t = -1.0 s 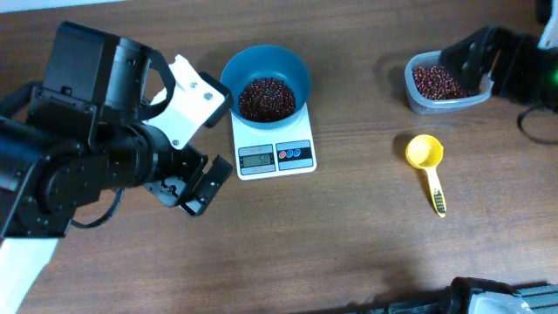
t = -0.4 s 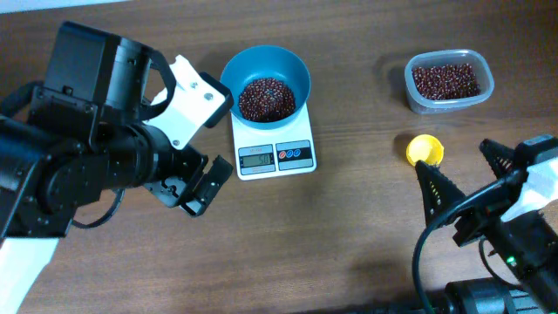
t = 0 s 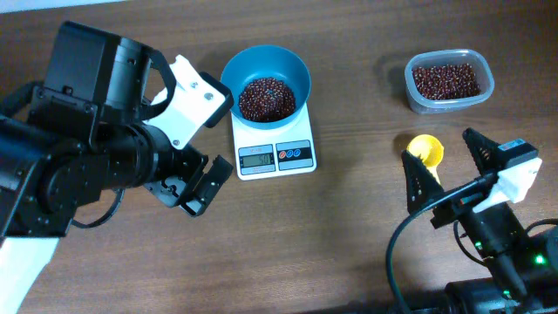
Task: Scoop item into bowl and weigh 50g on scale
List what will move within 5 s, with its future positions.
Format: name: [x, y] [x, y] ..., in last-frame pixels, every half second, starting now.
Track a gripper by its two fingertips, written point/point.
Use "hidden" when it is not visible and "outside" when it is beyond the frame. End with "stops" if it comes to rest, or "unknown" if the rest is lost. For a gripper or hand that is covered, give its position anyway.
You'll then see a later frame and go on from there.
robot's left gripper: [175, 131]/[229, 174] [175, 131]/[229, 174] [175, 131]/[229, 174] [159, 160]/[215, 197] [85, 156]/[156, 160] [75, 177]/[145, 173] [89, 181]/[153, 177] [84, 182]/[148, 177] stops
robot's right gripper: [406, 152]/[463, 132] [383, 157]/[435, 136] [379, 160]/[431, 135] stops

